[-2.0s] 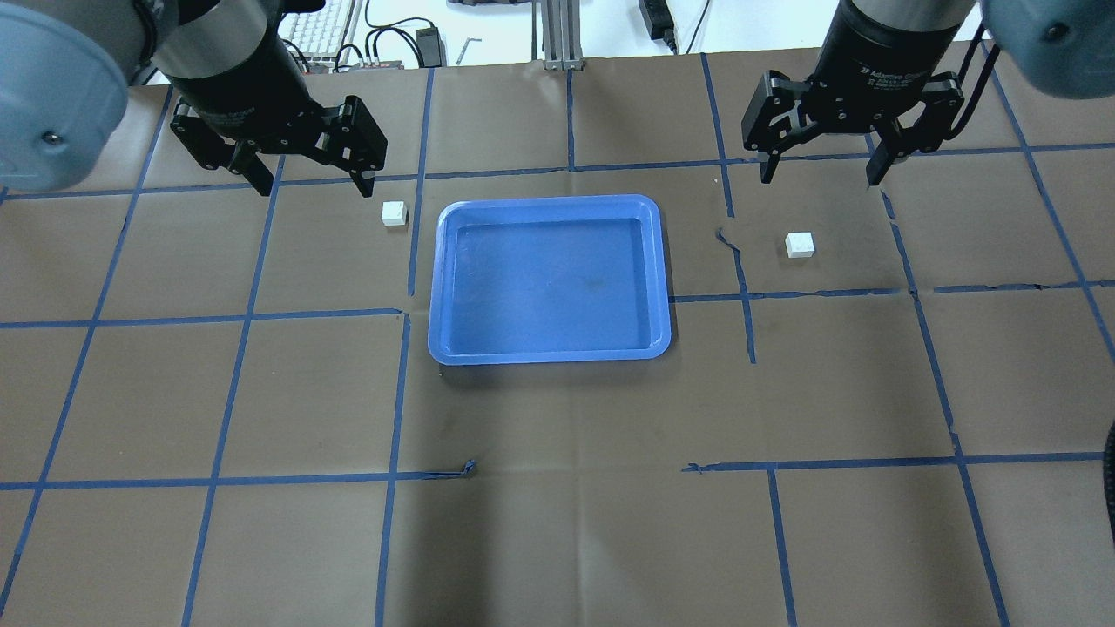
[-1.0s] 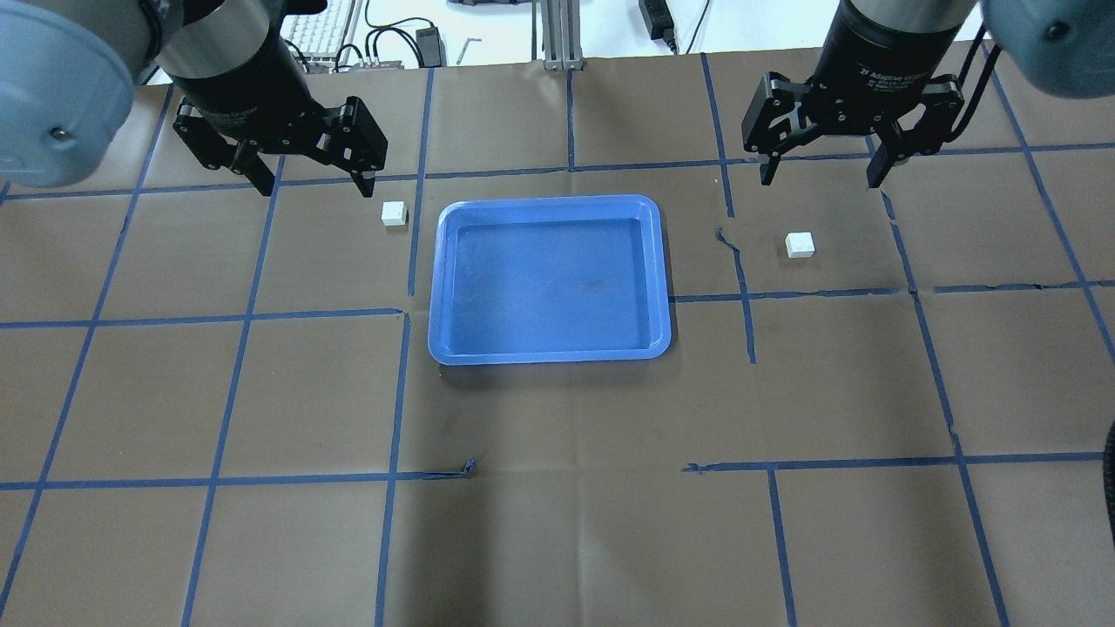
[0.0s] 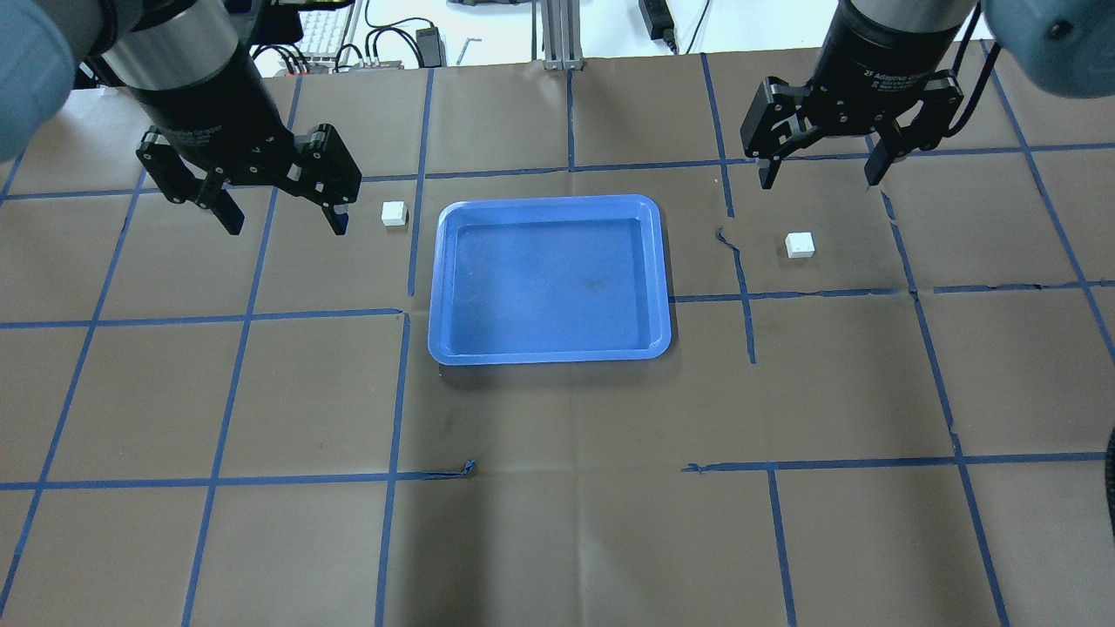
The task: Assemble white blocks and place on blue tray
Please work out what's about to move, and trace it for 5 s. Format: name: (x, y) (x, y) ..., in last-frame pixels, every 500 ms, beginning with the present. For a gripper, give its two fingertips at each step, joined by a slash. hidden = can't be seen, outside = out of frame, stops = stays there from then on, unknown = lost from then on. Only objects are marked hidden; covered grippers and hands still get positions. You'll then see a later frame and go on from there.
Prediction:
small white block: (394, 214) (394, 214) (394, 214) (394, 214) (394, 214) (394, 214) (386, 212) (404, 211) (437, 212) (475, 219) (529, 271)
robot's left gripper: (246, 225)/(341, 224) (291, 196)/(372, 194) (312, 182)/(379, 177) (337, 207)/(396, 203) (349, 209)/(404, 207) (357, 213)/(408, 211) (372, 216)/(397, 216) (369, 204)/(390, 206) (387, 196)/(404, 208) (472, 217)/(478, 236) (525, 267)/(526, 287)
robot's right gripper: (768, 183)/(865, 179) (782, 196)/(866, 167) (825, 206)/(867, 148) (879, 184)/(868, 120) (882, 187)/(860, 131) (853, 215)/(833, 164) (826, 254)/(809, 205) (815, 278)/(799, 228) (817, 273)/(803, 225) (810, 263)/(802, 231) (811, 241)/(806, 222)

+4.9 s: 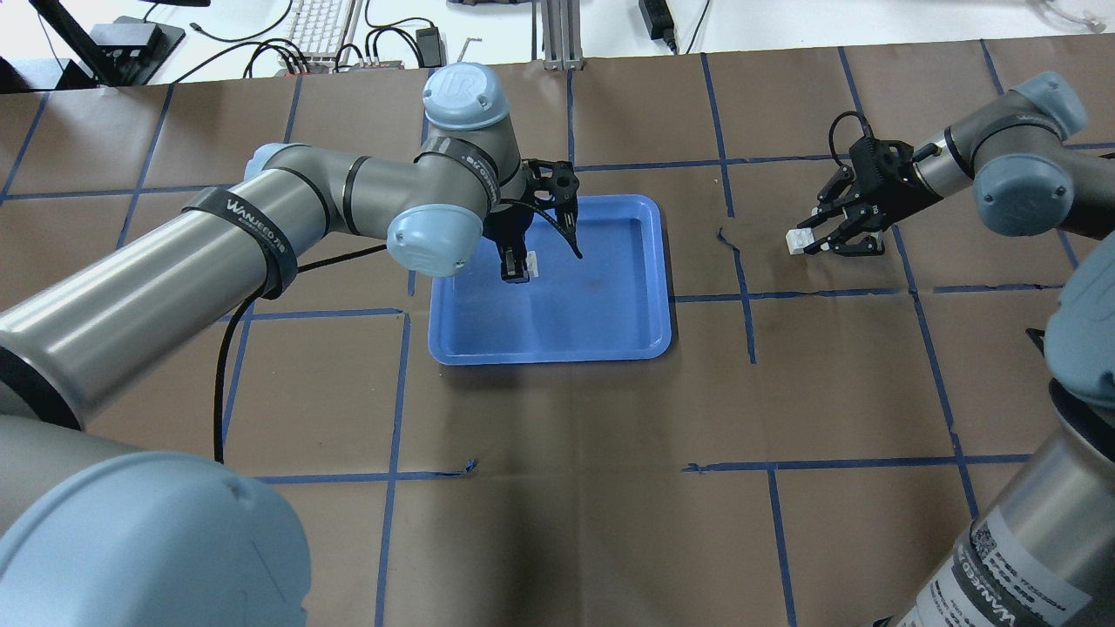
small white block: (526, 265) (538, 292) stops
small white block: (800, 240) (819, 201) (818, 209) (797, 229) (744, 239) (675, 249) (604, 267) (577, 280) (572, 285) (567, 290) (564, 294)
robot's left gripper: (519, 255)/(520, 275) (532, 284)/(533, 304) (532, 287)/(533, 309) (524, 243)/(525, 296) (472, 208)/(474, 267) (439, 185)/(443, 254) (376, 184)/(409, 245) (310, 191)/(392, 217) (289, 201)/(383, 200) (267, 209)/(361, 203) (266, 215)/(360, 209)
robot's right gripper: (809, 250)/(802, 227) (826, 209)/(822, 189) (836, 204)/(831, 182) (805, 247)/(799, 224) (757, 249)/(752, 226) (659, 259)/(659, 237) (587, 277)/(590, 255) (579, 290)/(581, 269) (574, 296)/(576, 275) (570, 300)/(572, 279) (567, 305)/(569, 284)

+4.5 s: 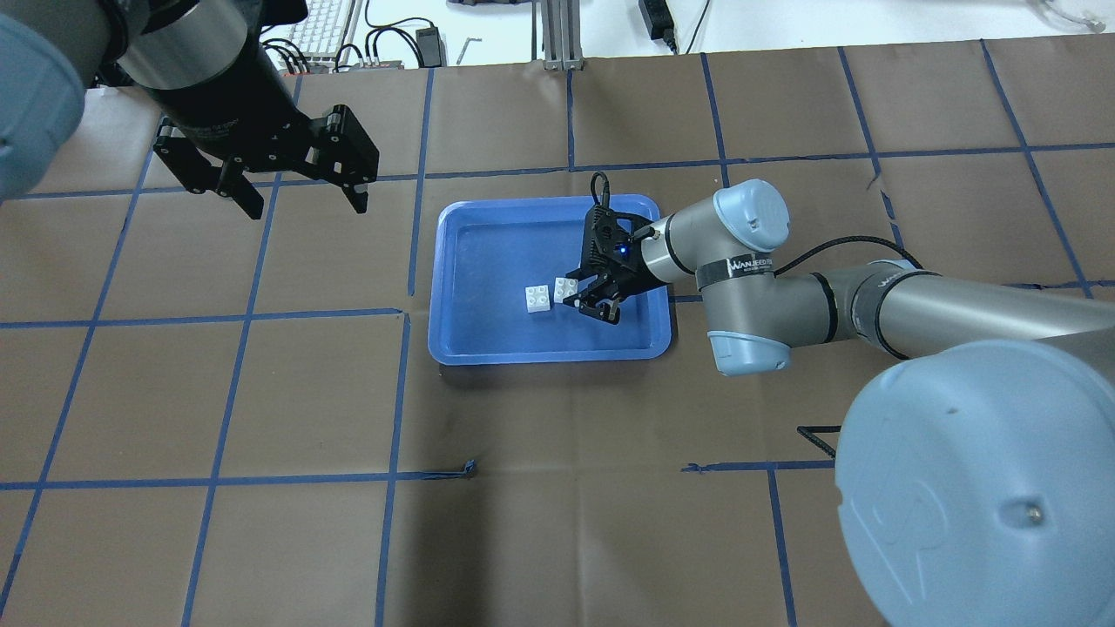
robot's right gripper: (569, 300)/(572, 279) (566, 305)/(569, 284) (563, 309)/(565, 288) (561, 310)/(564, 289) (562, 311)/(564, 290) (562, 312)/(564, 291) (562, 312)/(564, 292) (561, 312)/(564, 290) (561, 315)/(565, 283) (573, 306)/(581, 254) (624, 266)/(644, 214)

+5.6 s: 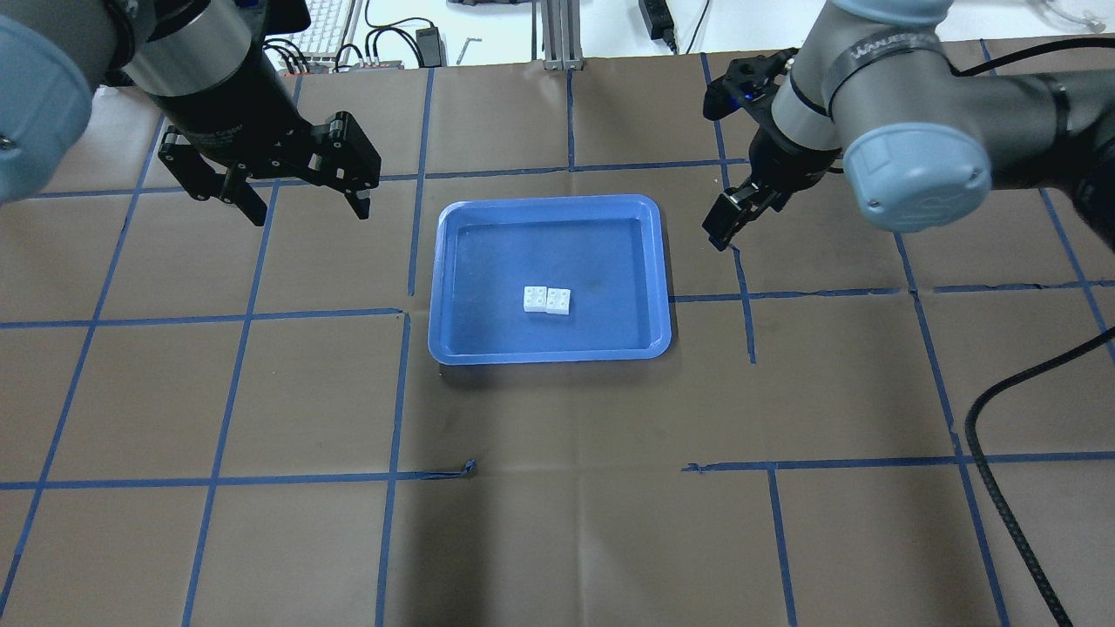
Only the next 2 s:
robot's right gripper: (717, 243)/(770, 208) (771, 231)/(856, 221) (773, 210)/(869, 214) stops

